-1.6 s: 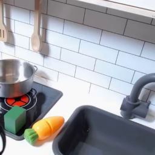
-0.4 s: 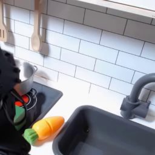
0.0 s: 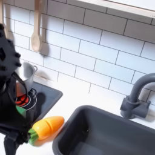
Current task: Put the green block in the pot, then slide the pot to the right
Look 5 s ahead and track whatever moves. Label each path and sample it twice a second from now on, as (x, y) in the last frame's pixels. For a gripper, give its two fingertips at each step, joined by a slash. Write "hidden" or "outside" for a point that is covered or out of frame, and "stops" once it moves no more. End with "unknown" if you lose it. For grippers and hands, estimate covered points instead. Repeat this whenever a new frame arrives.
green block: (15, 120) (15, 120) (15, 120) (15, 120) (15, 120) (15, 120) (15, 120) (15, 120) (15, 120) (13, 119) (10, 112)
black robot gripper: (0, 148)/(10, 154) (0, 129)/(18, 138) (0, 115)/(23, 125) (0, 108)/(24, 117) (0, 105)/(26, 115) (0, 110)/(27, 119) (1, 114)/(27, 124) (0, 121)/(26, 129) (2, 124)/(25, 131) (4, 122)/(22, 128) (2, 115)/(20, 121)

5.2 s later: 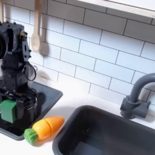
green block: (9, 110) (9, 94) (9, 79) (8, 68) (7, 71) (5, 75) (4, 78) (4, 79) (4, 79) (5, 80) (11, 82)
silver metal pot: (12, 78) (12, 78) (12, 78) (12, 78) (12, 78) (12, 78) (12, 78) (12, 78) (12, 78) (13, 79) (17, 82)
black robot gripper: (1, 112)/(19, 118) (1, 96)/(19, 102) (1, 81)/(19, 86) (1, 68)/(19, 73) (1, 66)/(20, 71) (1, 64)/(21, 69) (1, 62)/(22, 68) (1, 68)/(22, 73) (1, 74)/(21, 79) (2, 81)/(22, 86) (7, 84)/(27, 89)

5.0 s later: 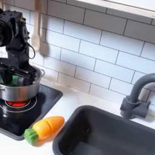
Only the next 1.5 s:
green block: (11, 82) (17, 87) (21, 91) (25, 95)
silver metal pot: (17, 82) (24, 88) (28, 92) (32, 96)
black robot gripper: (7, 84)/(27, 89) (17, 89)/(36, 94) (22, 93)/(42, 98) (27, 96)/(47, 102)

